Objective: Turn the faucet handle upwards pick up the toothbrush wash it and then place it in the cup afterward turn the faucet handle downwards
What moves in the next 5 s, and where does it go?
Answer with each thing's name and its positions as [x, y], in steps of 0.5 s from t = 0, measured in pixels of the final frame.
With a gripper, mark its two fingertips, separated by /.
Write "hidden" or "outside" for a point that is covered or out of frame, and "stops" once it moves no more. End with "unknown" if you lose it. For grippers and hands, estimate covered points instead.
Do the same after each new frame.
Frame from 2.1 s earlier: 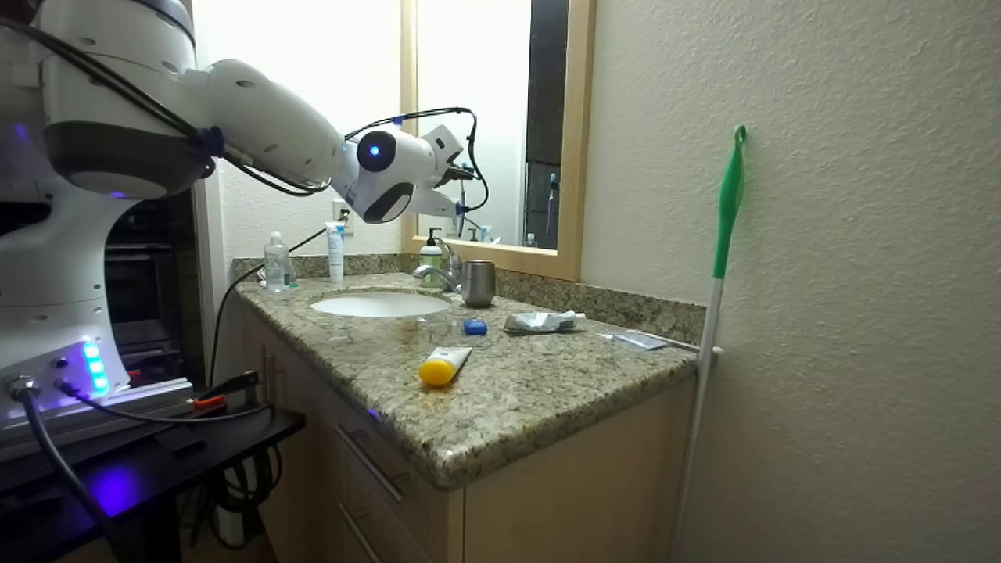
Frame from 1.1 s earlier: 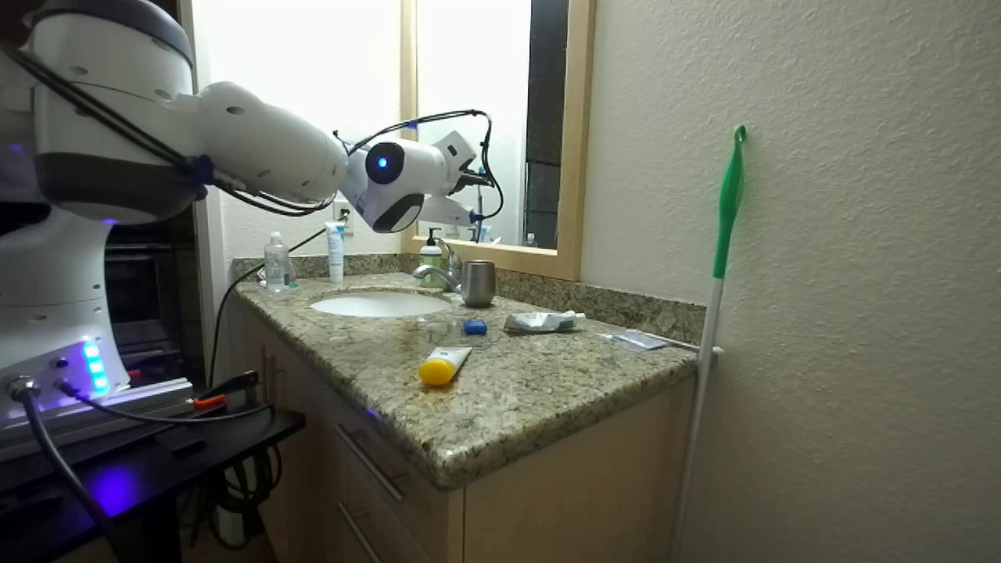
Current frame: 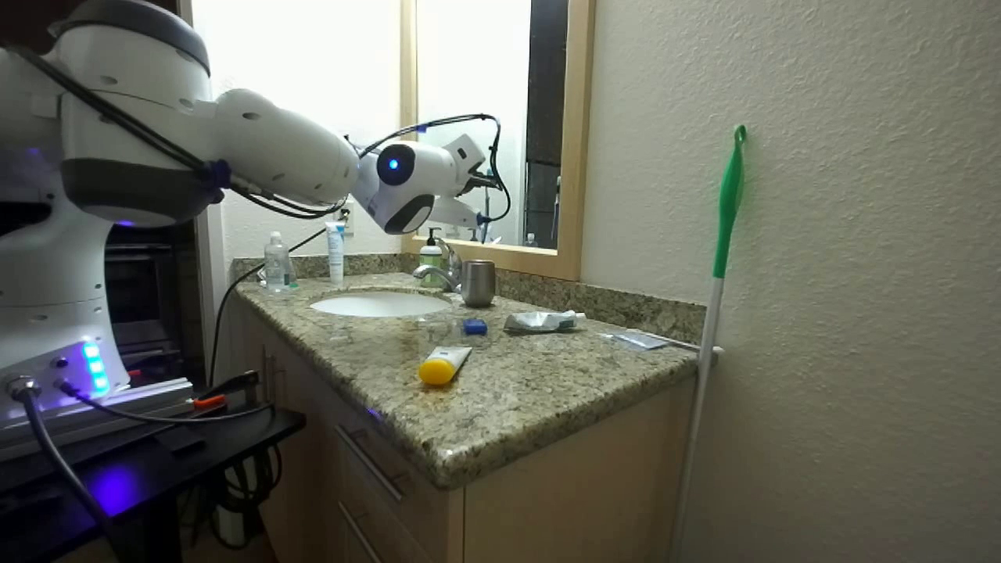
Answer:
blue and white toothbrush: [486, 213] [481, 192] [479, 207] [477, 224] [481, 229] [485, 233] [488, 237] [490, 242] [484, 248] [479, 256] [483, 263]
gripper: [488, 182]/[486, 182] [481, 162]/[479, 161] [488, 183]/[487, 183] [482, 197]/[480, 196] [479, 202]/[477, 202] [473, 212]/[471, 212] [498, 206]/[496, 206] [500, 212]/[498, 211] [488, 218]/[486, 218] [488, 220]/[480, 218] [501, 221]/[477, 215]

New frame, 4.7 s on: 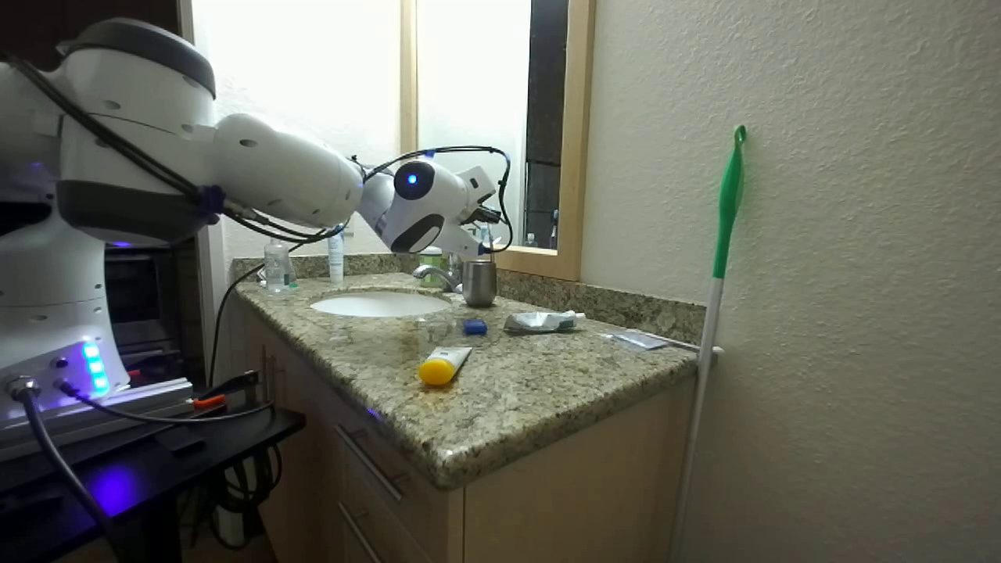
gripper: [492, 220]/[479, 217] [504, 221]/[475, 215] [503, 201]/[470, 197] [464, 163]/[429, 166] [409, 195]/[373, 204] [390, 203]/[355, 212] [382, 197]/[351, 207] [420, 182]/[392, 192] [450, 181]/[421, 186] [456, 194]/[428, 197] [448, 231]/[420, 227]

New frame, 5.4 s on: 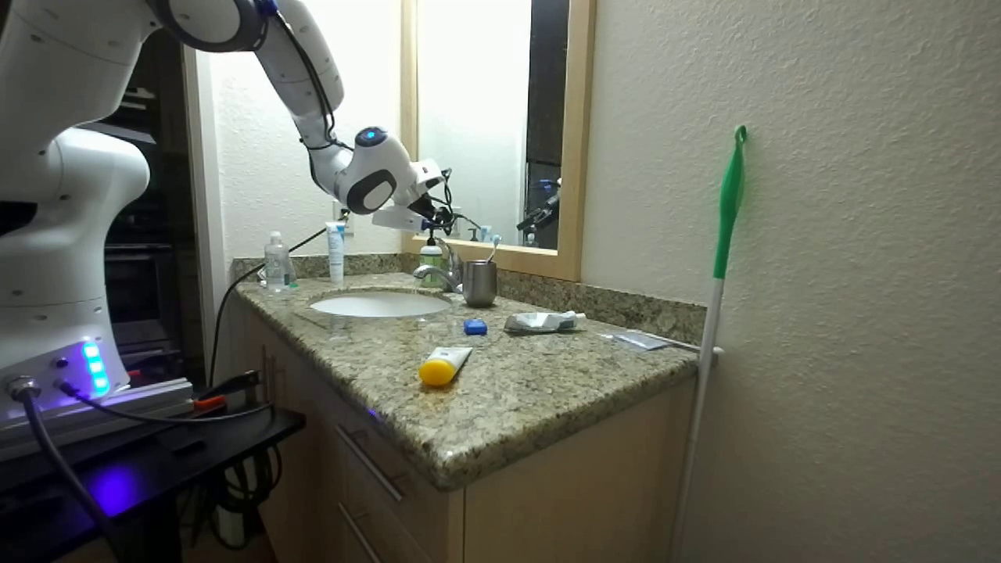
gripper: [448, 231]/[420, 227] [457, 226]/[431, 219] [468, 225]/[443, 217] [462, 238]/[437, 231] [465, 246]/[440, 238] [466, 236]/[441, 228] [466, 232]/[441, 224] [463, 237]/[437, 229] [464, 248]/[438, 241] [461, 242]/[435, 235] [462, 224]/[436, 219]

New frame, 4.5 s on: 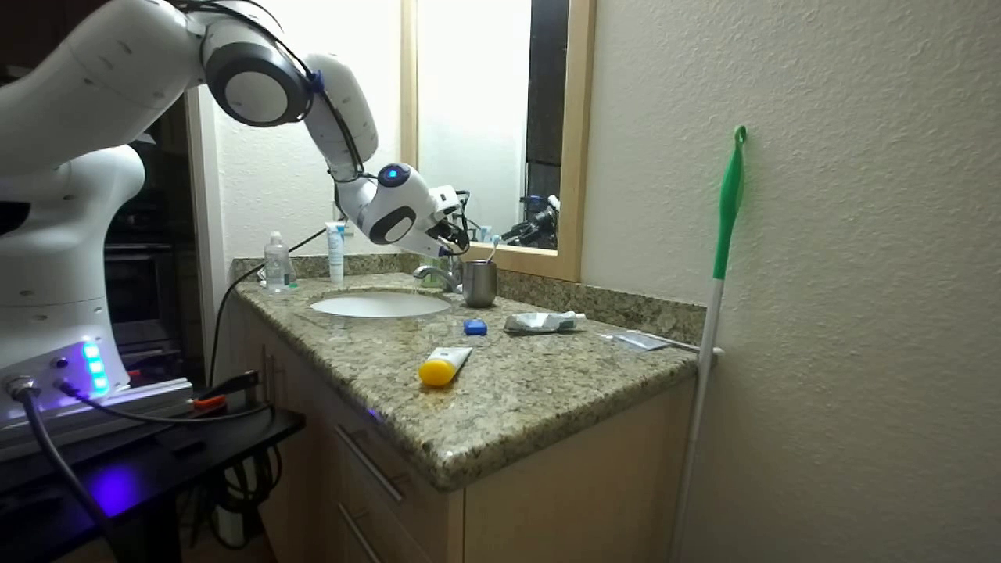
gripper: [462, 245]/[436, 238] [462, 224]/[436, 219] [464, 235]/[438, 229] [466, 237]/[439, 231] [467, 241]/[441, 236] [477, 243]/[451, 242] [446, 228]/[419, 222] [449, 226]/[422, 221] [458, 230]/[431, 225] [461, 229]/[435, 224] [480, 250]/[454, 246]

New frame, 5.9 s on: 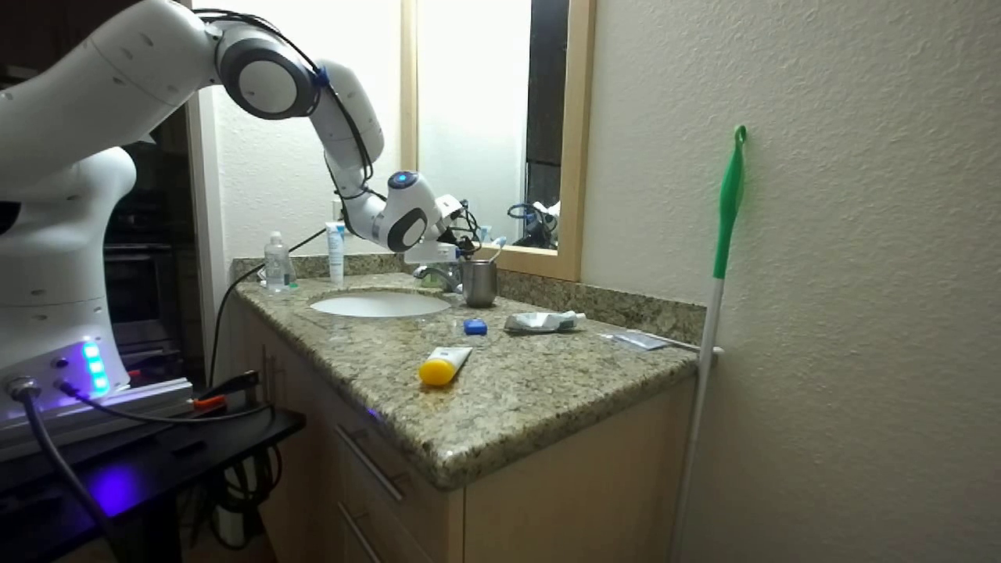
gripper: [467, 259]/[439, 261] [467, 249]/[439, 252] [465, 235]/[437, 240] [466, 229]/[437, 237] [440, 238]/[409, 245] [434, 232]/[403, 238] [434, 209]/[402, 214] [447, 207]/[417, 213] [472, 203]/[446, 213] [479, 196]/[454, 209] [489, 197]/[465, 215]

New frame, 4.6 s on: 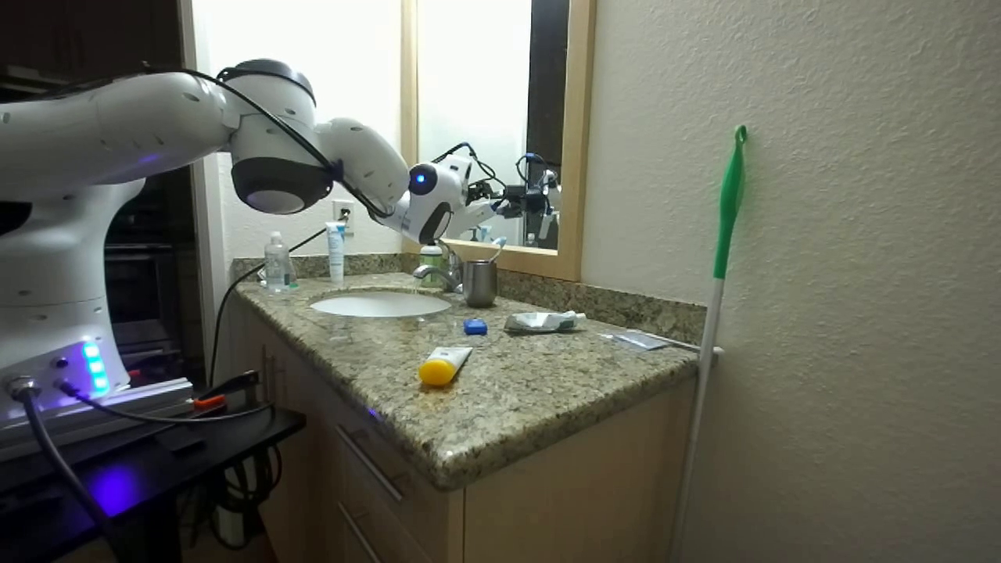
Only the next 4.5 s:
gripper: [483, 196]/[459, 210] [483, 191]/[459, 210] [452, 187]/[433, 210] [447, 185]/[431, 211] [427, 203]/[421, 230] [419, 198]/[424, 225] [424, 197]/[430, 223] [425, 206]/[428, 232] [434, 198]/[437, 225] [438, 201]/[440, 228]

